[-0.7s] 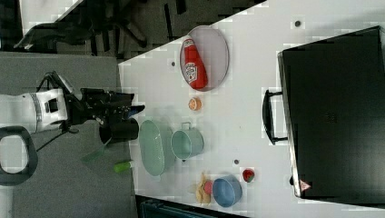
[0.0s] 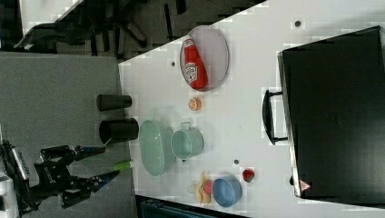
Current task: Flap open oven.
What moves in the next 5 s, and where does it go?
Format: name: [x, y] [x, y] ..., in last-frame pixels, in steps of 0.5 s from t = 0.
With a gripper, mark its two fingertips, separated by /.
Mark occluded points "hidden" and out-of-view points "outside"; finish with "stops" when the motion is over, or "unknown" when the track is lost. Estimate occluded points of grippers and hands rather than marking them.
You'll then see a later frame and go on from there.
black two-finger gripper: [120, 172]/[106, 149] [136, 161]/[128, 149] [156, 151]/[153, 147] [191, 142]/[186, 138] [221, 136]/[216, 133] [248, 131]/[243, 130] [275, 125]/[271, 127] [285, 124]/[281, 125] [285, 121]/[282, 123] [277, 121]/[274, 122] [269, 121]/[266, 122]

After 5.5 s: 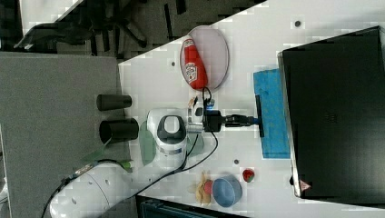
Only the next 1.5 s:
black two-finger gripper: [261, 121]/[258, 122] [243, 114]/[240, 113] [224, 107]/[221, 105] [214, 103]/[211, 100]

